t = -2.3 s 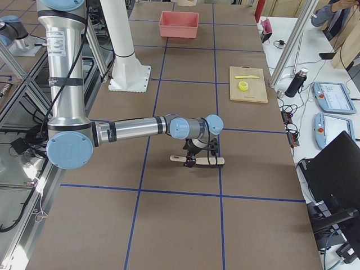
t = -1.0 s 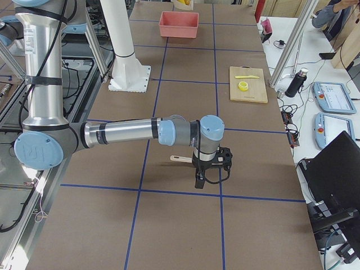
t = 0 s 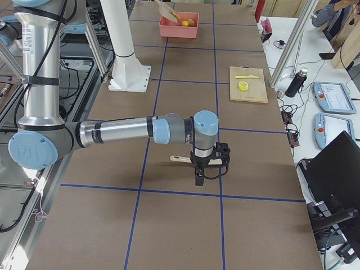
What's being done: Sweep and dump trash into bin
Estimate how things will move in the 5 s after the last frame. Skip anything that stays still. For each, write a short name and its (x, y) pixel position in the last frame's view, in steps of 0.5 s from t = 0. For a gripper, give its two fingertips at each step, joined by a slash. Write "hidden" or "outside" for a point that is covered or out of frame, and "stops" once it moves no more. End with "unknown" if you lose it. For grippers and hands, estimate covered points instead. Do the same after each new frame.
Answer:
beige dustpan: (166, 11) (164, 11) (166, 10) (167, 8) (174, 7) (187, 6) (200, 6) (203, 18) (197, 35) (188, 51) (182, 60)
tan toy ginger: (176, 16) (178, 24) (178, 25) (178, 25) (178, 25) (178, 25) (178, 25) (178, 25) hidden hidden hidden
robot's left gripper: (152, 3)/(152, 3) (150, 3)/(150, 3) (150, 3)/(150, 3) (150, 0)/(150, 0) outside outside (183, 3)/(183, 3) (191, 12)/(191, 12) (191, 30)/(191, 30) (188, 44)/(188, 44) (184, 53)/(184, 53)

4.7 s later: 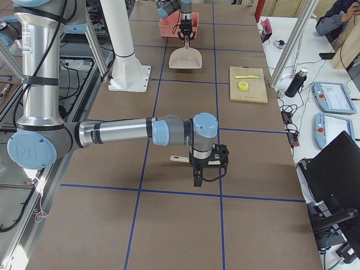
beige dustpan: (185, 56) (181, 62) (179, 63) stops
robot's left gripper: (186, 48)/(186, 48) (183, 53)/(183, 53) (181, 54)/(181, 54) (179, 51)/(179, 51) (180, 52)/(179, 52) (185, 50)/(178, 50) (193, 41)/(182, 43) (201, 26)/(192, 31) (202, 13)/(198, 18) (202, 4)/(203, 7) outside/(204, 2)

